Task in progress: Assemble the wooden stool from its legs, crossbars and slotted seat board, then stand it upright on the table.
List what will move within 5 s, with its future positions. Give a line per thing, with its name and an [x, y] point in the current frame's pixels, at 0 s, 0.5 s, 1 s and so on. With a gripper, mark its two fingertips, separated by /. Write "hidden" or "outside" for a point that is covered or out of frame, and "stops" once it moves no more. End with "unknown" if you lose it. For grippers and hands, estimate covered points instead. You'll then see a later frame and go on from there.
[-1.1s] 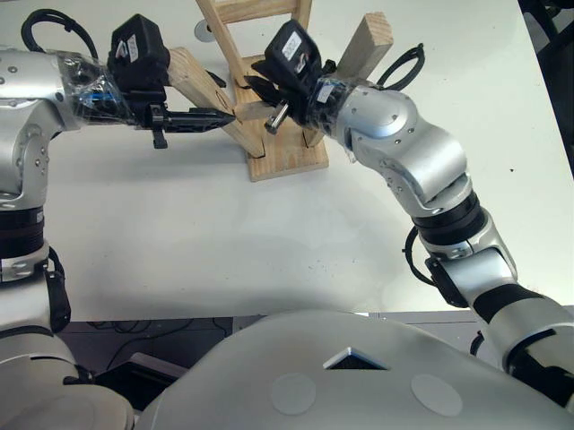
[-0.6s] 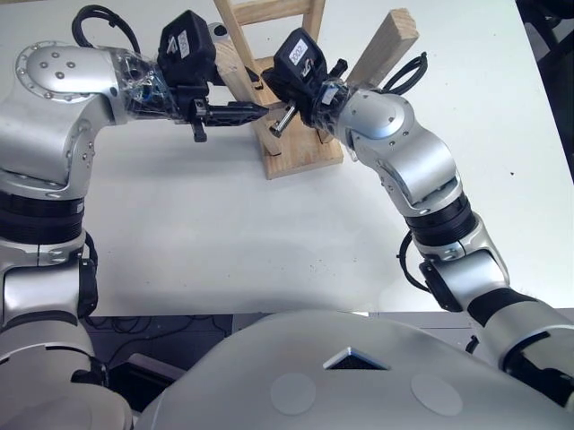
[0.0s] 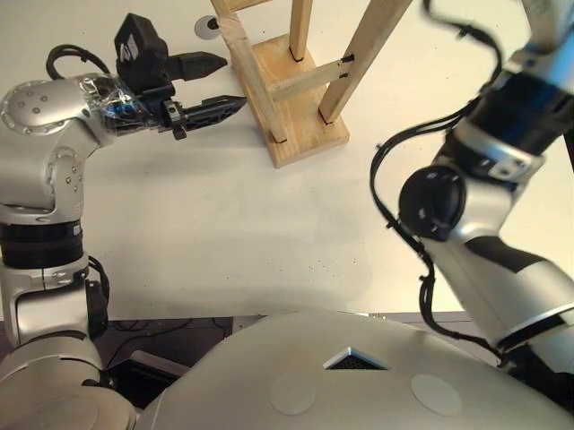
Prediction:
wooden stool: [294, 63] [289, 64] [253, 74] [207, 83] [207, 82] [207, 81] [223, 94] [239, 108] [253, 109] [251, 99] [222, 95]
left gripper: [247, 99]/[228, 62] [242, 143]/[233, 129] [239, 158]/[236, 153] [215, 146]/[209, 138] [235, 158]/[220, 143] [250, 137]/[222, 125] [239, 150]/[215, 139] [228, 163]/[207, 153] [224, 144]/[205, 142] [222, 102]/[203, 109] [186, 78]/[172, 89]
right gripper: outside outside [298, 88]/[305, 80] [263, 143]/[267, 141] [315, 128]/[318, 127] [326, 125]/[329, 124] [323, 136]/[326, 135] [320, 147]/[323, 147] [322, 131]/[322, 140] [302, 106]/[309, 125] [298, 100]/[304, 134]

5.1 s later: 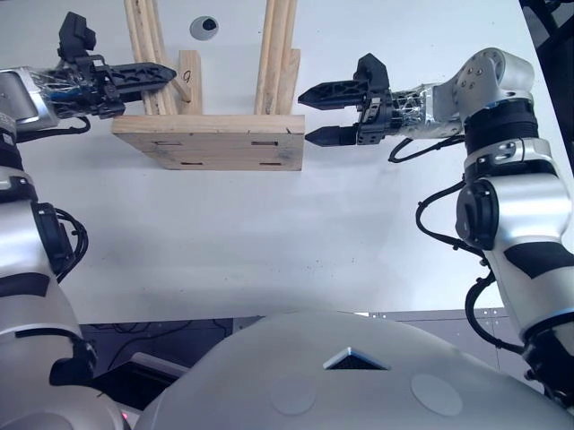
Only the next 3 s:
wooden stool: [215, 94] [213, 94] [212, 94] [214, 94] [217, 94] [231, 73] [235, 31]
left gripper: [177, 73]/[164, 85] [104, 61]/[93, 59] [121, 123]/[102, 103] [168, 167]/[137, 141] [178, 160]/[149, 143] [161, 116]/[142, 107] [112, 0]/[108, 4]
right gripper: [298, 99]/[304, 137] [311, 139]/[317, 133] [299, 167]/[310, 133] [292, 169]/[302, 139] [295, 158]/[300, 142] [335, 109]/[334, 111] [325, 0]/[326, 35]

